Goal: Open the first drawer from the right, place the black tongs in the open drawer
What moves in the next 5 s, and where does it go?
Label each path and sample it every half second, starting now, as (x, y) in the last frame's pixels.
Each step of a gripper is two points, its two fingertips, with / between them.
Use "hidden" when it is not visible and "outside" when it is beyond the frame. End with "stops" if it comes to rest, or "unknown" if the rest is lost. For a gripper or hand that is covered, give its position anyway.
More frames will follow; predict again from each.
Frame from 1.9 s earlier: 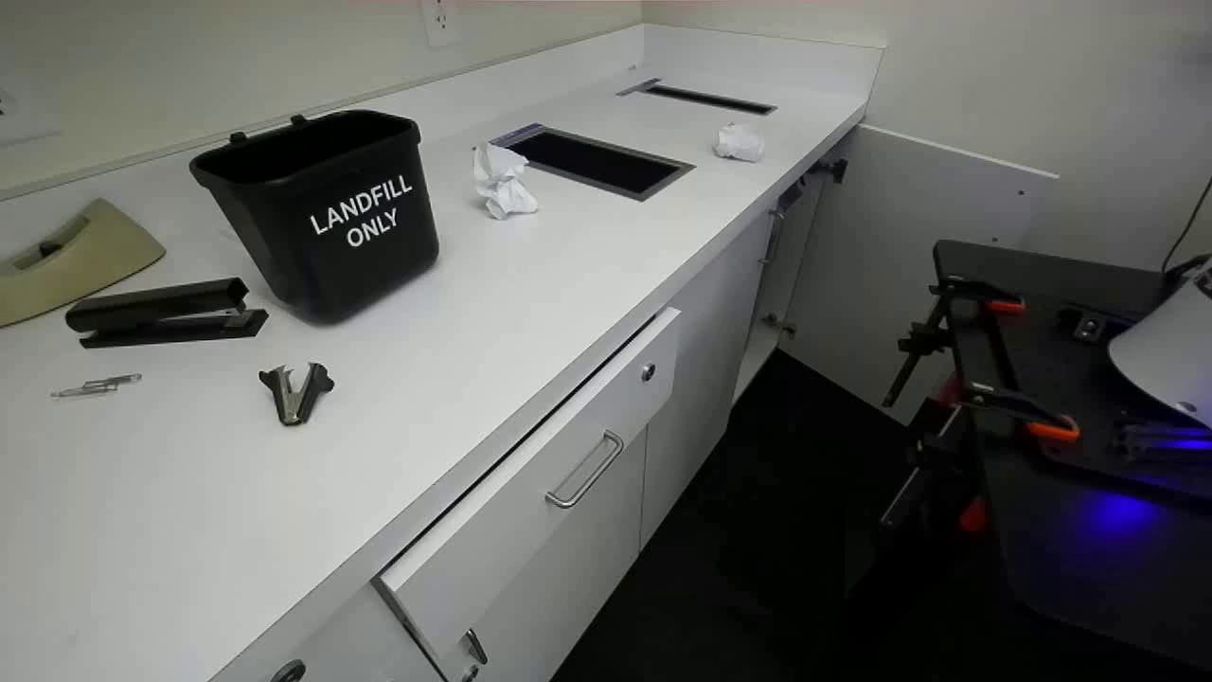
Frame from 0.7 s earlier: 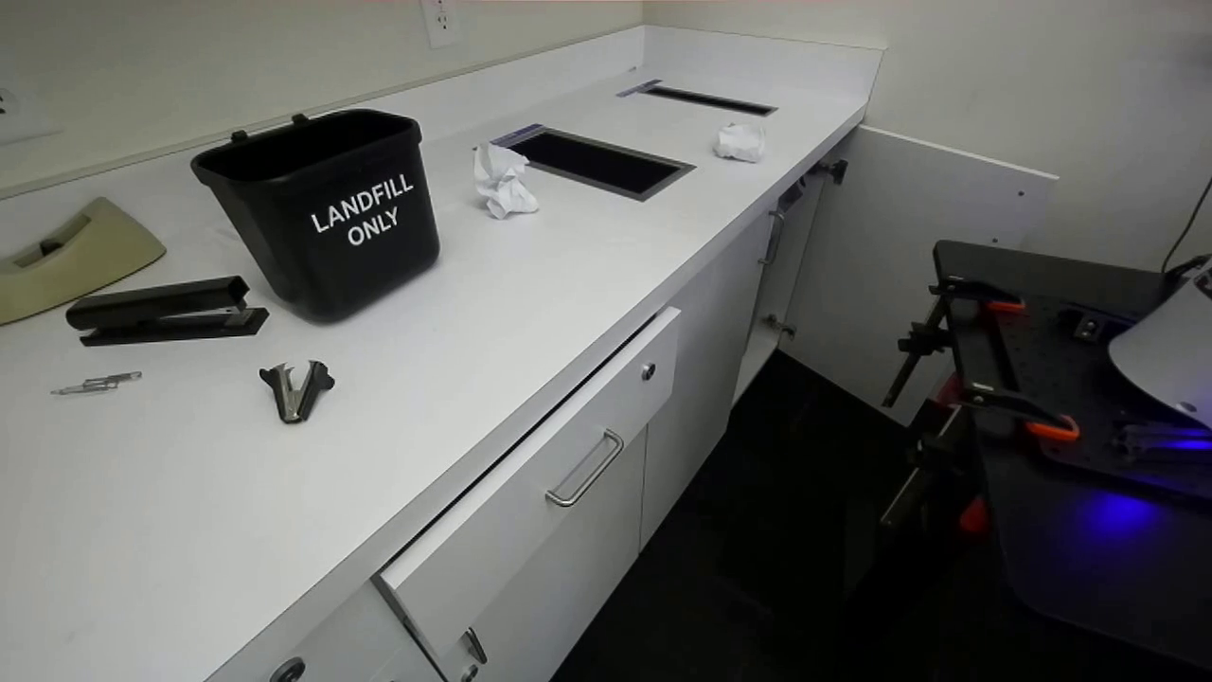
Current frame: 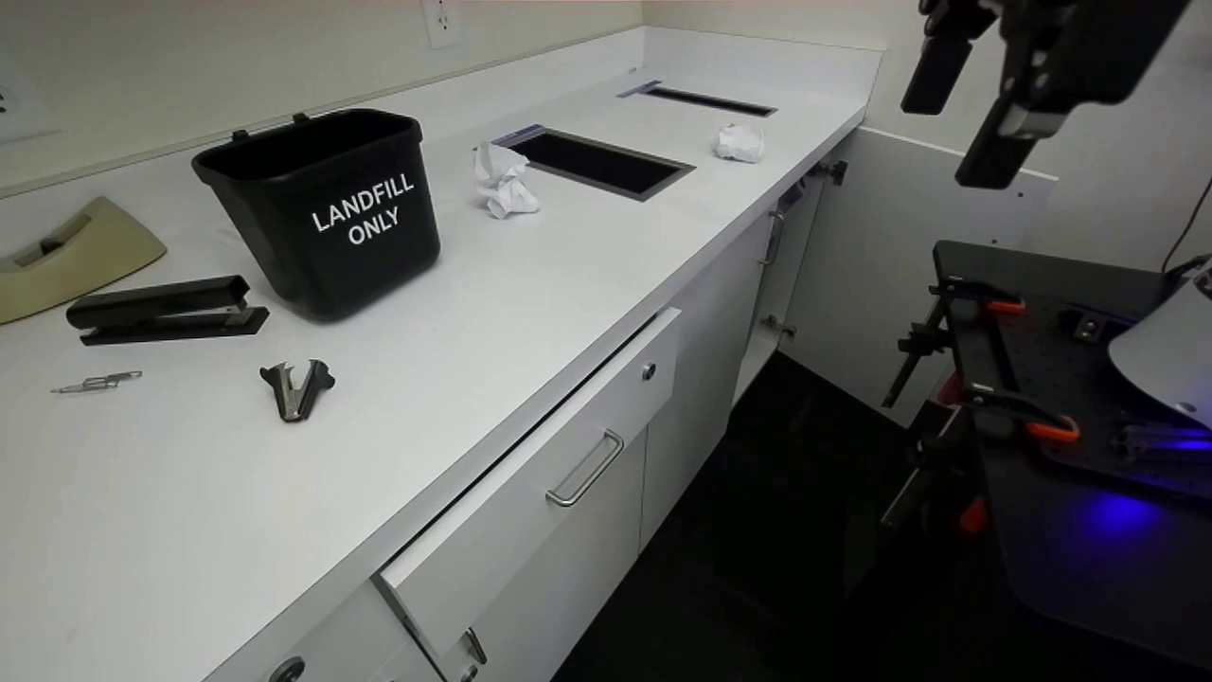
gripper: (916, 112)/(975, 178) (894, 136)/(946, 224) (843, 260)/(865, 383) (821, 356)/(828, 480) (814, 348)/(820, 471) (800, 402)/(793, 517) (755, 479)/(736, 569) (675, 491)/(657, 566) (648, 468)/(630, 537) (653, 449)/(636, 511) (624, 453)/(620, 504)

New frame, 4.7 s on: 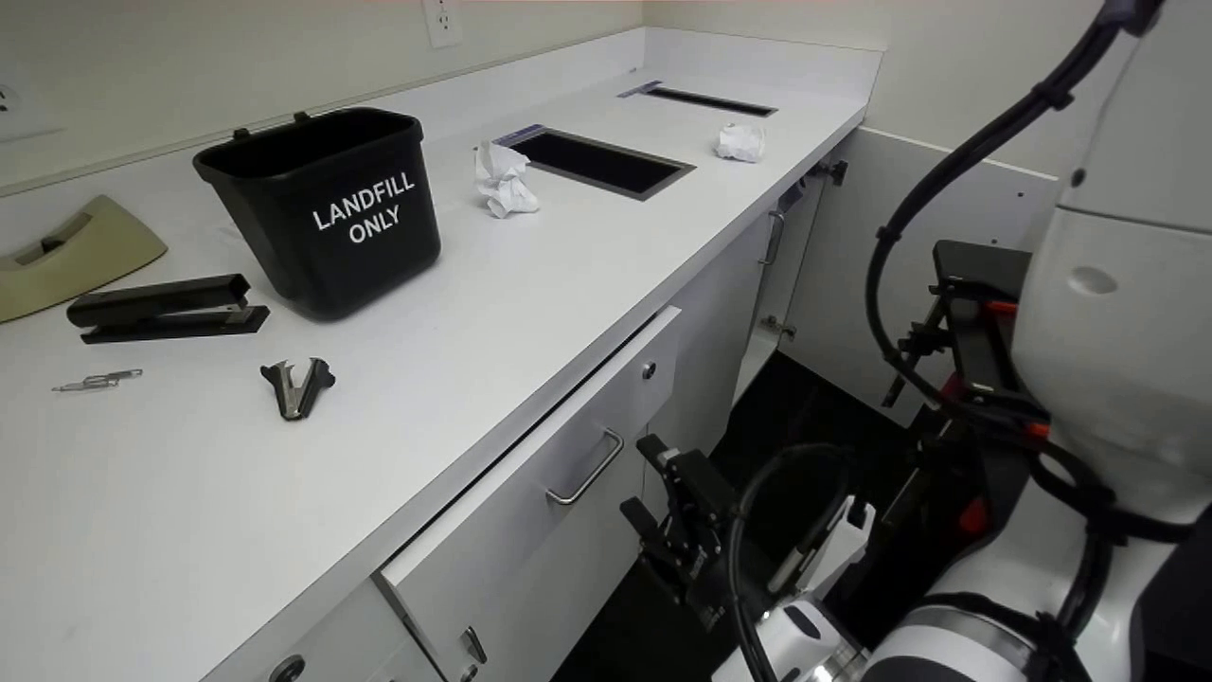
white-fronted wooden drawer: (534, 483) (534, 483) (534, 483) (534, 483) (534, 483) (537, 486) (545, 491) (584, 507) (619, 520) stops
orange and white glue stick: hidden hidden hidden hidden hidden hidden hidden (536, 549) (601, 599) (618, 632) (604, 623)
gripper: (646, 447)/(632, 504) (616, 453)/(614, 502) (604, 456)/(602, 501) (589, 458)/(585, 504) (578, 462)/(575, 492) (577, 471)/(576, 477) (590, 480)/(589, 485) (674, 534)/(672, 539) (746, 581)/(744, 586) (766, 581)/(756, 598) (752, 558)/(749, 624)

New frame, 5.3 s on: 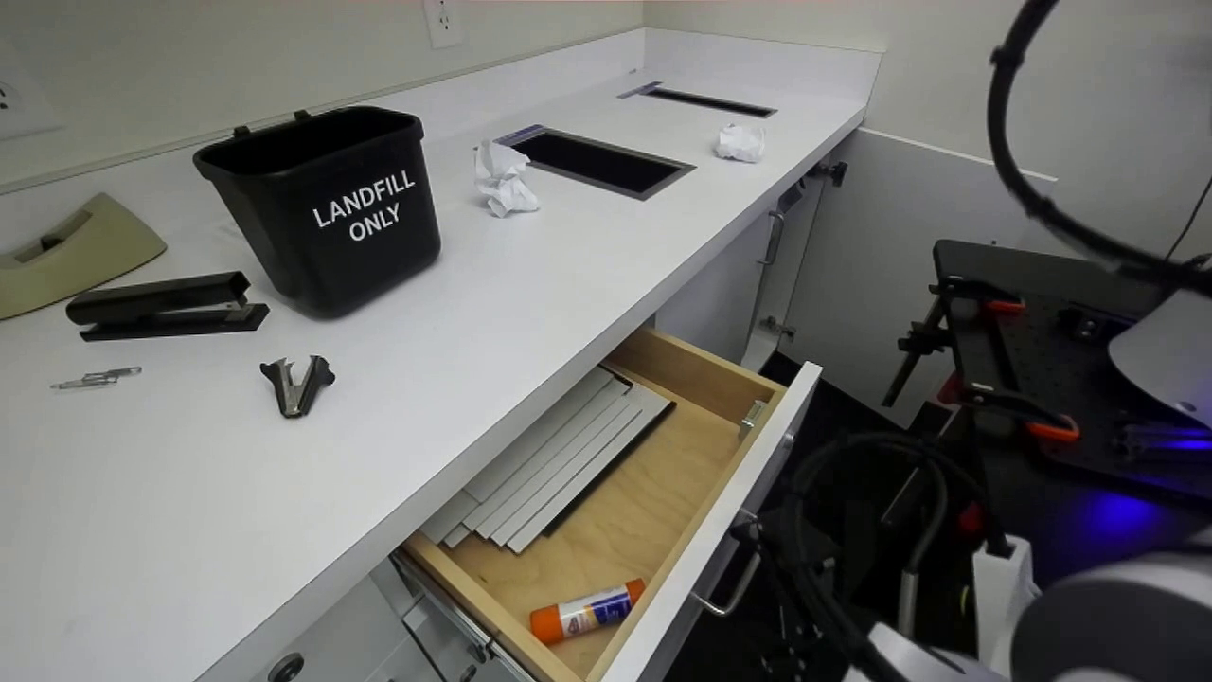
gripper: (740, 534)/(753, 626) (769, 478)/(797, 586) (782, 437)/(811, 551) (774, 425)/(794, 534) (684, 338)/(674, 439) (578, 273)/(538, 373) (544, 282)/(495, 380) (535, 273)/(455, 355) (451, 333)/(337, 383) (393, 366)/(267, 402) (399, 365)/(276, 392)

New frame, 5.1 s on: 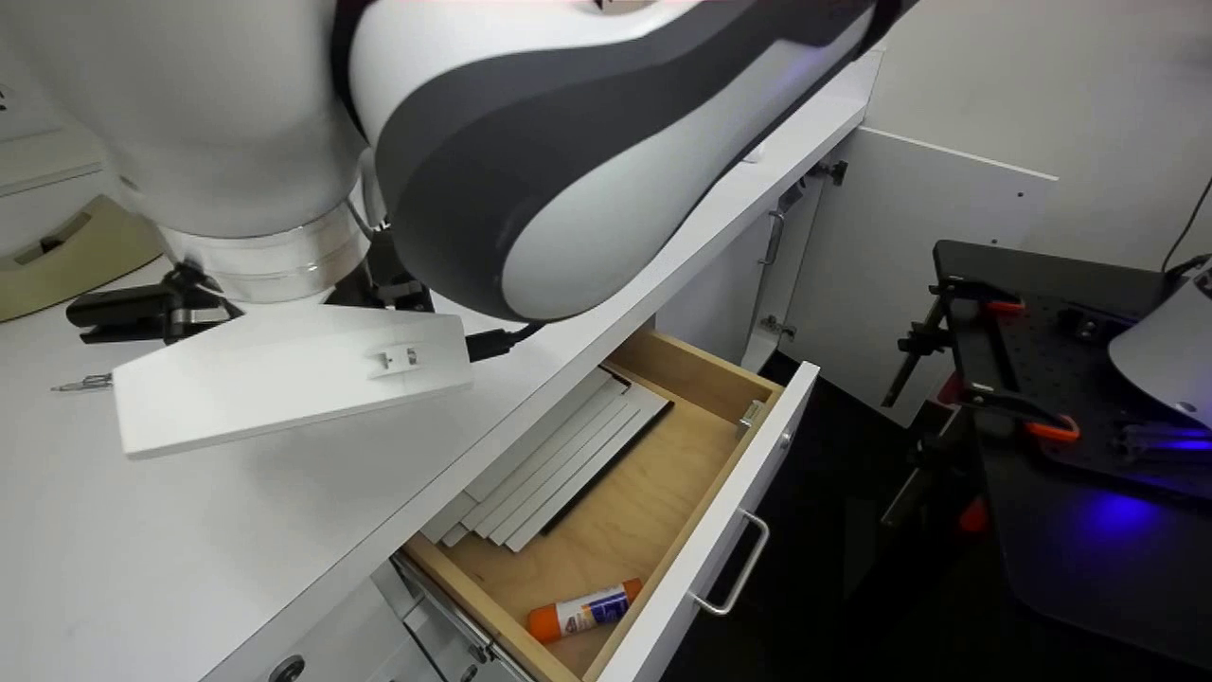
gripper: (394, 361)/(272, 385) (369, 377)/(250, 394) (355, 383)/(240, 397) (312, 392)/(262, 398) (301, 394)/(261, 398) (331, 387)/(290, 394) (406, 378)/(366, 383) (461, 380)/(422, 387) (505, 389)/(469, 396) (634, 419)/(601, 420) (695, 435)/(665, 431)

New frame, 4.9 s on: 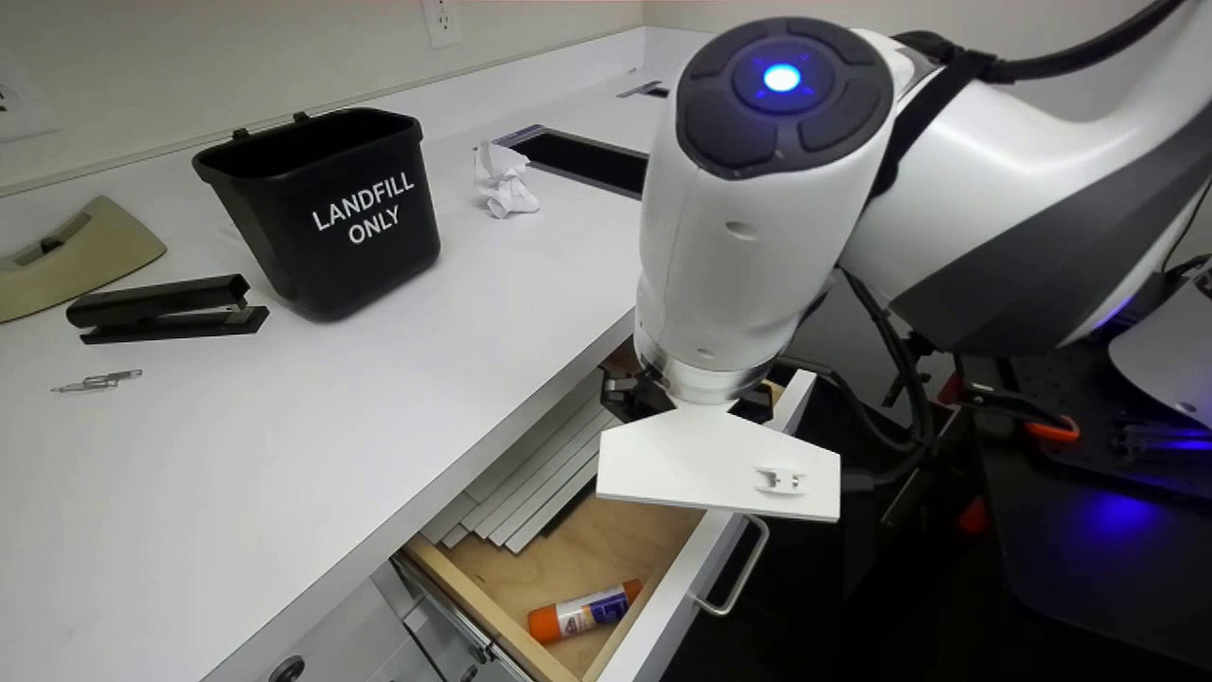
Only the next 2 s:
gripper: (688, 436)/(657, 433) (684, 427)/(655, 422) (697, 434)/(650, 424) (702, 424)/(620, 407) (692, 356)/(600, 345)

